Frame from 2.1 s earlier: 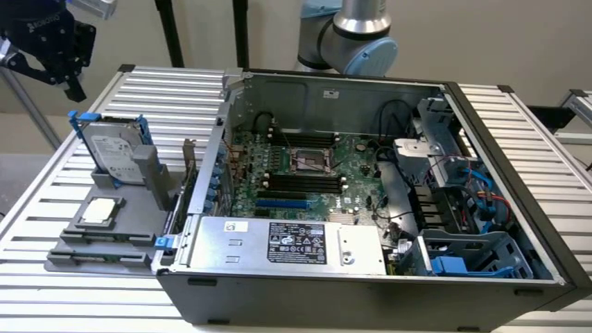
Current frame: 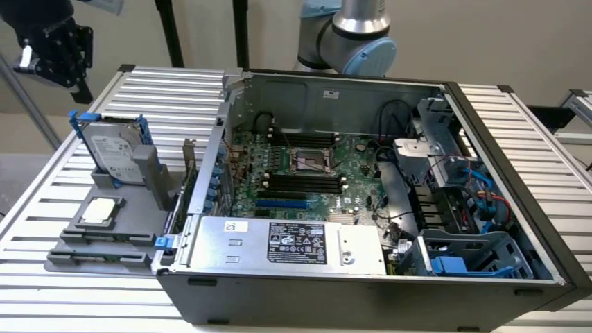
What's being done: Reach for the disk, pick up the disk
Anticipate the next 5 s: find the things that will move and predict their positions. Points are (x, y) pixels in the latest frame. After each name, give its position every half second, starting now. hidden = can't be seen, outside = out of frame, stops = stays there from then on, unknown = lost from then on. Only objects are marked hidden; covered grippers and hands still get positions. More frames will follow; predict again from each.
black two-finger gripper: (82, 104) (80, 106) (77, 109) (75, 111) (76, 116) (78, 121) (80, 126) (82, 130) (85, 135) (87, 139) (88, 141)

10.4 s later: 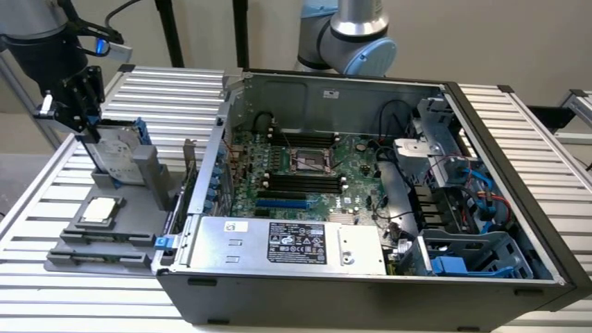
hard disk in blue caddy: (117, 152) (115, 144) (112, 137) (109, 130) (106, 122) (107, 111) (107, 101) (107, 90) (109, 80) (116, 71) (123, 64)
black two-finger gripper: (92, 143) (88, 135) (83, 126) (78, 118) (73, 109) (73, 97) (73, 85) (73, 73) (76, 62) (82, 52) (90, 43)

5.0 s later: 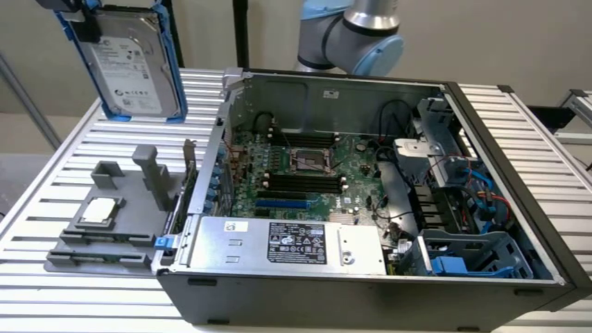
hard disk in blue caddy: (123, 64) (133, 60) (145, 58) (159, 56) (175, 57) (191, 58) (207, 59) (226, 62) (246, 65) (267, 68) (290, 70)
black two-finger gripper: (90, 43) (100, 38) (111, 34) (125, 32) (140, 31) (155, 30) (172, 29) (191, 30) (211, 32) (233, 34) (257, 37)

